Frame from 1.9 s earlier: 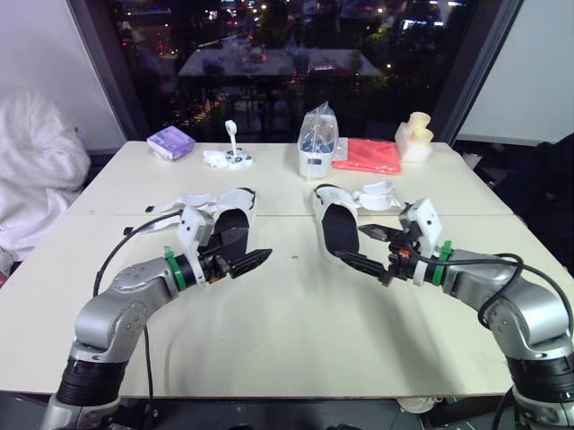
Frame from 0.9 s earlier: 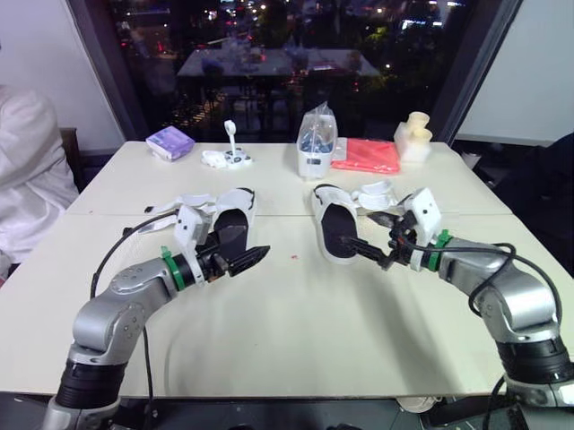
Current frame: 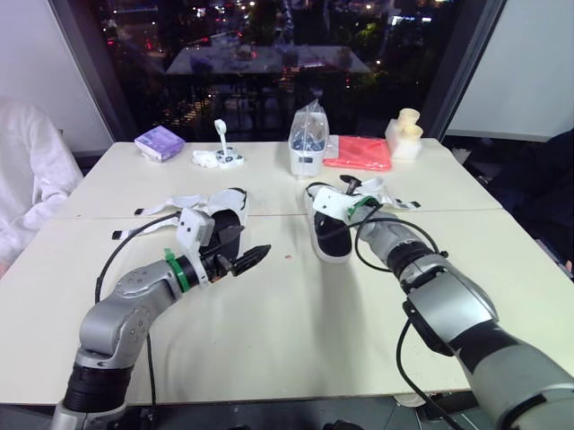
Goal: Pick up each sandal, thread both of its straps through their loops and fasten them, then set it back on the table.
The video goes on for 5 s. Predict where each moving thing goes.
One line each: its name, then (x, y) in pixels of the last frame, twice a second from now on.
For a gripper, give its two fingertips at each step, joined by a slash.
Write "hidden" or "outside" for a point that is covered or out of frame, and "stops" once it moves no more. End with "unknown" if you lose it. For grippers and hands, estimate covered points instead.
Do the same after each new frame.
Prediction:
white and black strap sandal: (331, 219) (328, 219) (333, 205) (324, 267) (319, 303) (323, 304) (329, 304) stops
left gripper: (246, 227)/(271, 245) (243, 230)/(270, 248) (244, 228)/(272, 245) (251, 226)/(278, 244) (255, 225)/(282, 243) (254, 238)/(276, 266) (267, 263)/(273, 276) (285, 289)/(287, 293) (280, 297)/(282, 301) (273, 301)/(275, 305) (281, 301)/(283, 305)
right gripper: (340, 177)/(328, 206) (331, 196)/(328, 204) (323, 185)/(322, 192) (318, 251)/(320, 257) (316, 288)/(318, 295) (339, 270)/(349, 304) (356, 255)/(354, 298) (363, 253)/(353, 292) (361, 255)/(349, 292) (357, 255)/(345, 290) (352, 250)/(346, 275)

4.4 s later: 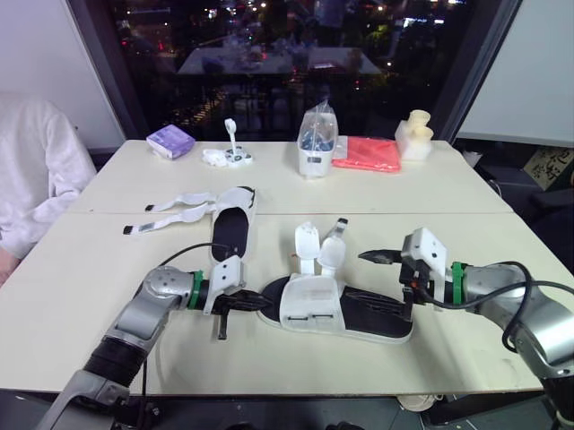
left gripper: (271, 301)/(274, 305) (280, 301)/(281, 305) (288, 300)/(289, 305) (297, 300)/(297, 305) (295, 303)/(295, 308) (294, 305)/(294, 310) (294, 305)/(294, 310) (294, 305)/(294, 311) (294, 308)/(294, 314) stops
right gripper: (358, 256)/(345, 293) (353, 251)/(346, 278) (348, 247)/(346, 262) (343, 242)/(346, 247) (321, 224)/(333, 238) (309, 209)/(323, 226) (310, 200)/(319, 211) (311, 191)/(316, 195) (318, 270)/(318, 270) (323, 333)/(320, 330) (329, 335)/(325, 327)

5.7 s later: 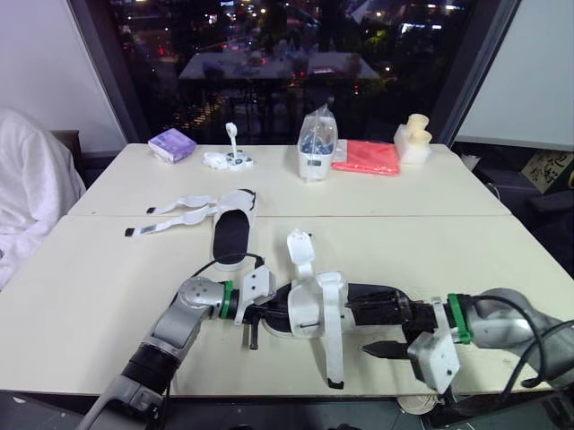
white and black strap sandal: (337, 307) (338, 307) (339, 308) (340, 308) (341, 307) (340, 306) (342, 308) (344, 312) (347, 316) stops
right gripper: (361, 348)/(344, 305) (367, 306)/(372, 354) (349, 332)/(349, 359) (331, 357)/(327, 364) (333, 323)/(330, 323) (324, 276)/(321, 275) (324, 279)/(322, 279) (328, 295)/(325, 295) (331, 311)/(329, 312) (337, 327)/(334, 328) (368, 307)/(366, 329)

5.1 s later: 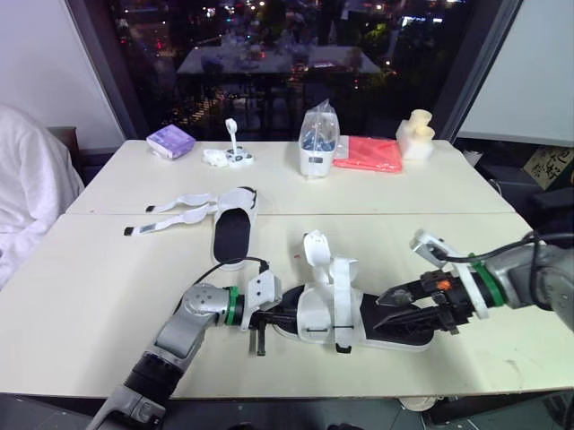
right gripper: (376, 302)/(373, 328) (364, 348)/(354, 374) (353, 344)/(332, 365) (340, 351)/(336, 354) (361, 418)/(359, 422) (377, 426)/(374, 428) (375, 345)/(372, 348) (351, 293)/(349, 296) (339, 265)/(338, 264) (336, 259)/(334, 256) (334, 258)/(332, 256)

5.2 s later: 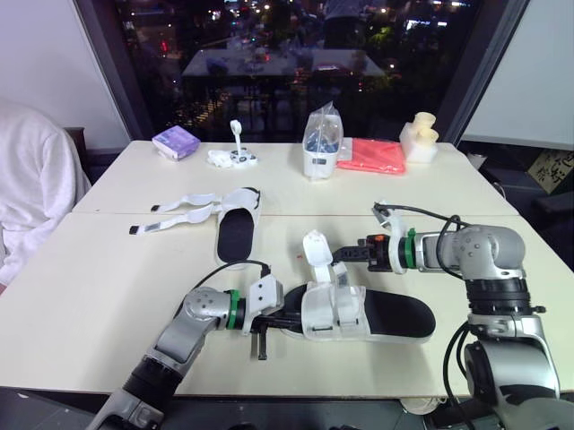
white and black strap sandal: (352, 312) (352, 313) (352, 314) (352, 314) (352, 314) (352, 314) (352, 314) (354, 315) (354, 316) (355, 319) (357, 323)
right gripper: (334, 258)/(332, 255) (348, 261)/(338, 267) (361, 264)/(343, 279) (343, 248)/(333, 252) (310, 252)/(300, 250) (290, 245)/(273, 242) (282, 227)/(270, 223) (292, 232)/(287, 230) (303, 270)/(300, 267) (314, 318)/(309, 307) (337, 364)/(323, 338)

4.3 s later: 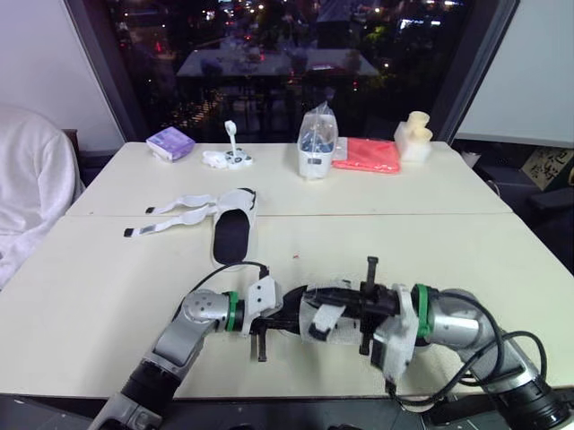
right gripper: (305, 300)/(303, 295) (328, 346)/(317, 326) (351, 391)/(332, 357) (362, 356)/(354, 354) (374, 320)/(377, 352) (372, 319)/(375, 364) (353, 357)/(347, 380) (335, 345)/(331, 347) (320, 308)/(317, 308) (317, 308)/(315, 308) (315, 308)/(312, 307)

